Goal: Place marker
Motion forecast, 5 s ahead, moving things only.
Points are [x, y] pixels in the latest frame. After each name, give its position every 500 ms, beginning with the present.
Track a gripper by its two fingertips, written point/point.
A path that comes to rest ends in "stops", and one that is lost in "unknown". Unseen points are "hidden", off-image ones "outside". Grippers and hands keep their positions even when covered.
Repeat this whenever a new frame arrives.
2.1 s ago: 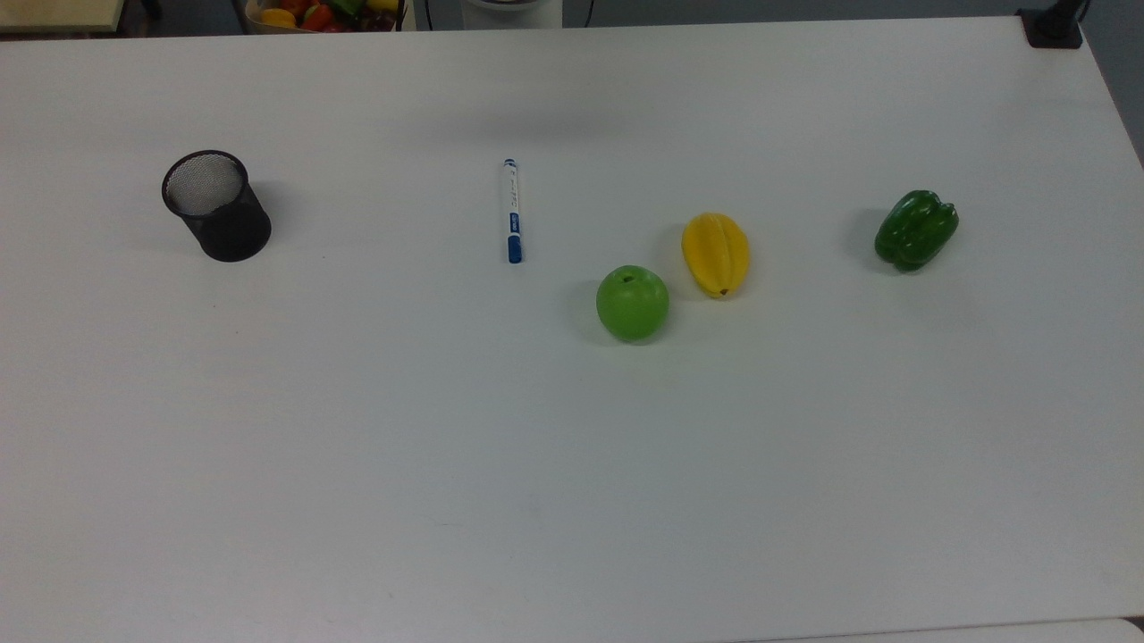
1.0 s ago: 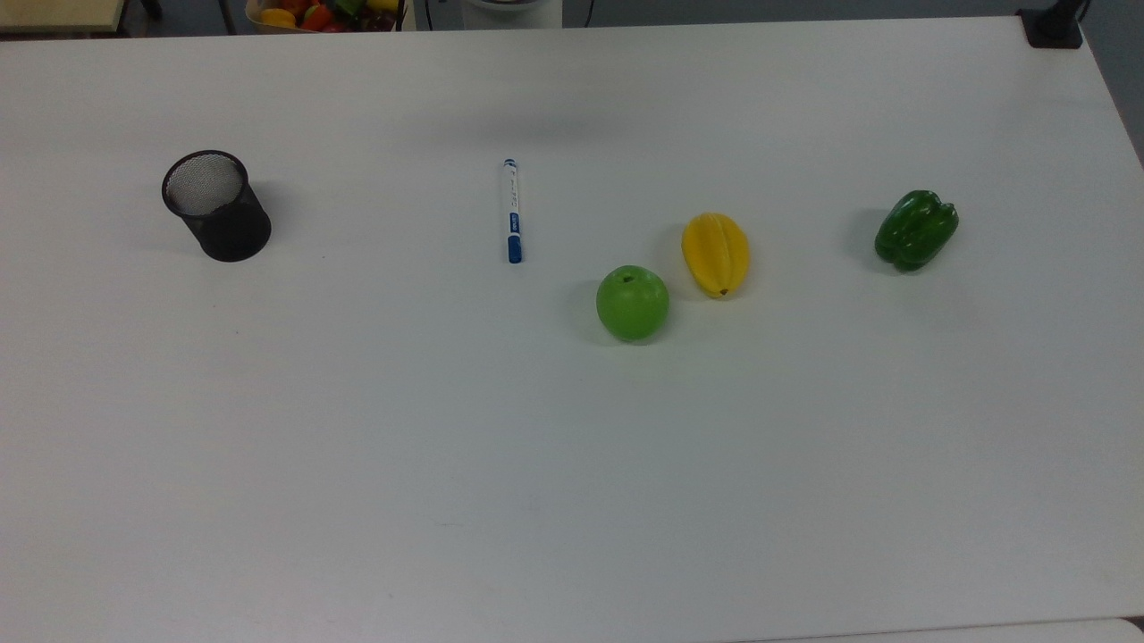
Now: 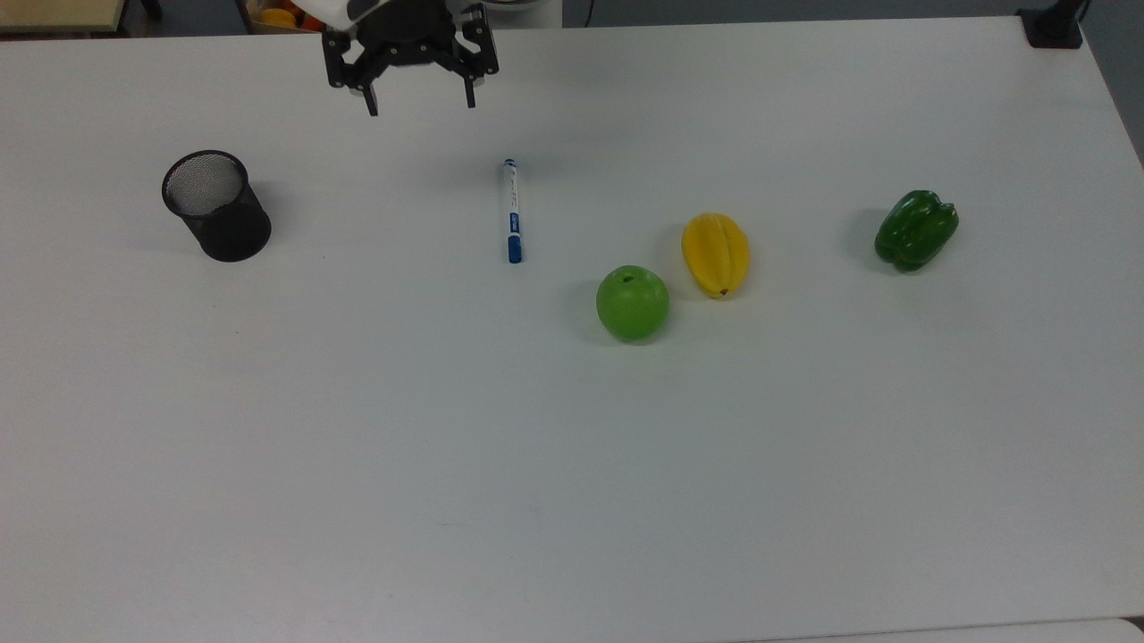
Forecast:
white marker with blue cap: [513, 211] [513, 211] [513, 211] [513, 211] [513, 211] [513, 211] [518, 211] [474, 190] [396, 144] [306, 105] [214, 99]
gripper: [377, 112]/[466, 103] [400, 155]/[481, 145] [435, 193]/[514, 184] [456, 225]/[531, 219] [484, 242]/[545, 238] [493, 250]/[539, 246] [512, 250]/[526, 249] [479, 238]/[494, 238] [386, 178]/[402, 179] [283, 128]/[301, 129] [184, 118]/[203, 119]

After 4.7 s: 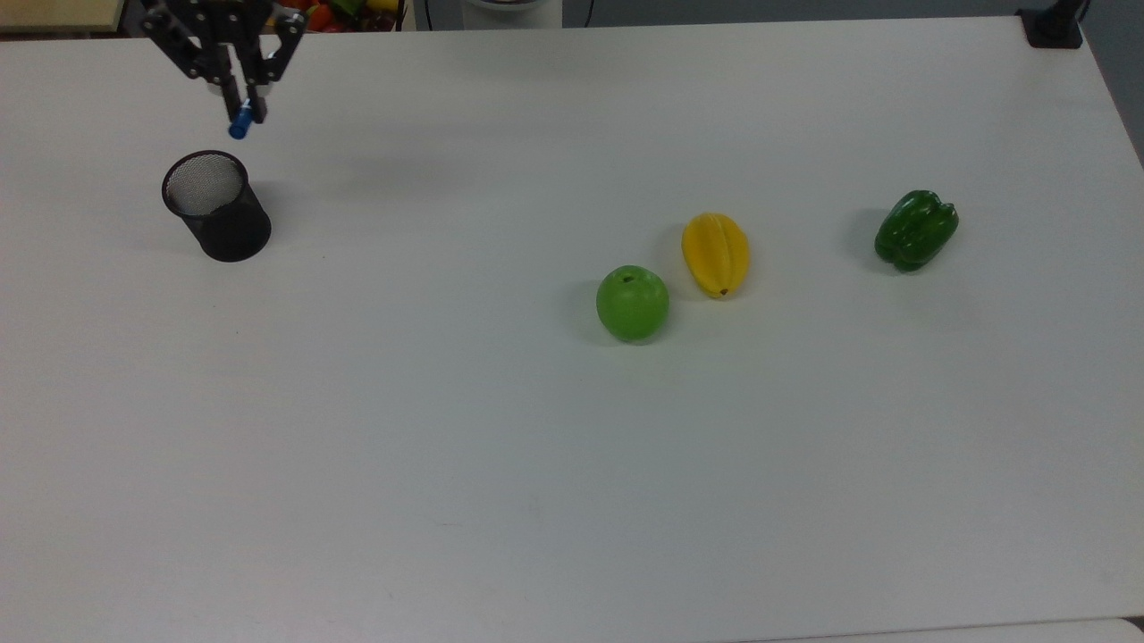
white marker with blue cap: [263, 93] [175, 106] [160, 133] [155, 165] [166, 178] [182, 188] [194, 198] stops
gripper: [237, 118]/[256, 119] [152, 125]/[171, 126] [137, 153]/[154, 155] [131, 186]/[147, 188] [146, 200]/[162, 202] [162, 209]/[178, 211] [164, 217]/[186, 220] [142, 210]/[197, 215] [122, 175]/[214, 177] [141, 99]/[234, 83] outside

